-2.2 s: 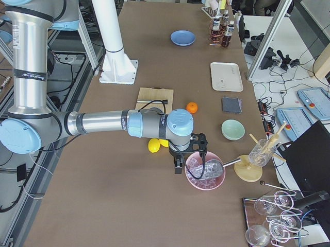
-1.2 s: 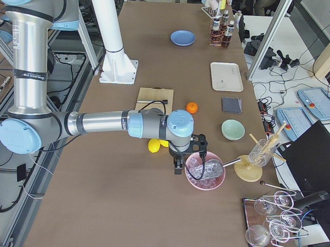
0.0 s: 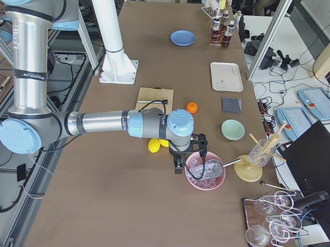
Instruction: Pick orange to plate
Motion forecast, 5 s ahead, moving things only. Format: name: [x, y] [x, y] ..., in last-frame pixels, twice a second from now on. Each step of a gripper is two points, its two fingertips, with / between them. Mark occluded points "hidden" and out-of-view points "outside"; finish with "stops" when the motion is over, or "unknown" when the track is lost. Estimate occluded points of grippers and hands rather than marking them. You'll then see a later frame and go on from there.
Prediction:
robot's left gripper: outside outside outside outside outside outside [195, 1]/[193, 4] [193, 15]/[191, 18] [191, 23]/[189, 26] [187, 28]/[186, 31] [186, 30]/[184, 33]
robot's right gripper: [178, 151]/[178, 169] [178, 150]/[178, 169] [178, 150]/[178, 169] [178, 150]/[179, 168] [179, 149]/[179, 168] [183, 146]/[184, 165] [191, 134]/[193, 151] [199, 125]/[200, 141] [203, 122]/[203, 137] stops

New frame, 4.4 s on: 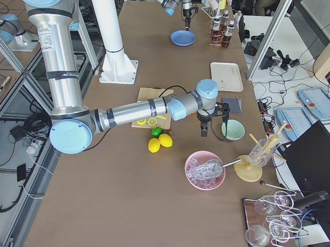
blue plate: [183, 38] [183, 38] [183, 38] [183, 37] [184, 37] [185, 39] [187, 43] [184, 50] [178, 59] [173, 68] [173, 70]
robot's left gripper: [188, 27]/[186, 30] [186, 29]/[184, 32] [185, 31]/[183, 34] [184, 34]/[183, 35] [184, 33]/[184, 33] [187, 29]/[187, 29] [186, 39]/[186, 39] [179, 54]/[179, 54] [175, 59]/[175, 59] [174, 61]/[174, 61] [172, 63]/[172, 63]
robot's right gripper: [204, 120]/[204, 135] [204, 120]/[203, 134] [204, 119]/[203, 134] [204, 119]/[203, 133] [203, 119]/[202, 133] [204, 116]/[204, 130] [205, 110]/[205, 123] [202, 104]/[202, 116] [196, 98]/[195, 109] [193, 100]/[193, 110] [194, 101]/[194, 111]

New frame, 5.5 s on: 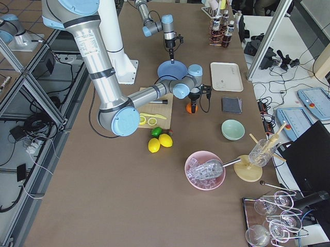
orange fruit: [192, 108] [192, 108] [192, 108] [193, 103] [194, 96] [187, 81] [178, 70] [173, 69] [174, 71] stops
robot's left gripper: [172, 63]/[172, 63] [171, 64]/[171, 64] [172, 64]/[172, 64] [174, 61]/[174, 63] [182, 54]/[180, 58] [188, 47]/[184, 52] [189, 39]/[185, 44] [192, 26]/[188, 32] [195, 13]/[190, 19] [196, 1]/[191, 7] outside/[188, 0]
robot's right gripper: [193, 102]/[193, 112] [193, 103]/[192, 113] [192, 103]/[192, 113] [192, 103]/[192, 111] [195, 96]/[194, 104] [189, 77]/[188, 85] [178, 65]/[177, 72] [174, 66]/[173, 73] [175, 68]/[174, 75] [175, 67]/[174, 75] [185, 57]/[183, 65]

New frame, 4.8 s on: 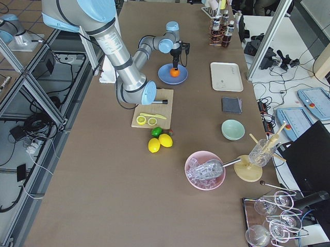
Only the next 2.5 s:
robot's left gripper: outside/[190, 3] outside outside outside stops
robot's right gripper: [179, 61]/[177, 69] [194, 63]/[193, 73] [195, 104]/[197, 117] [188, 142]/[190, 160] [175, 159]/[176, 179] [176, 160]/[176, 180]

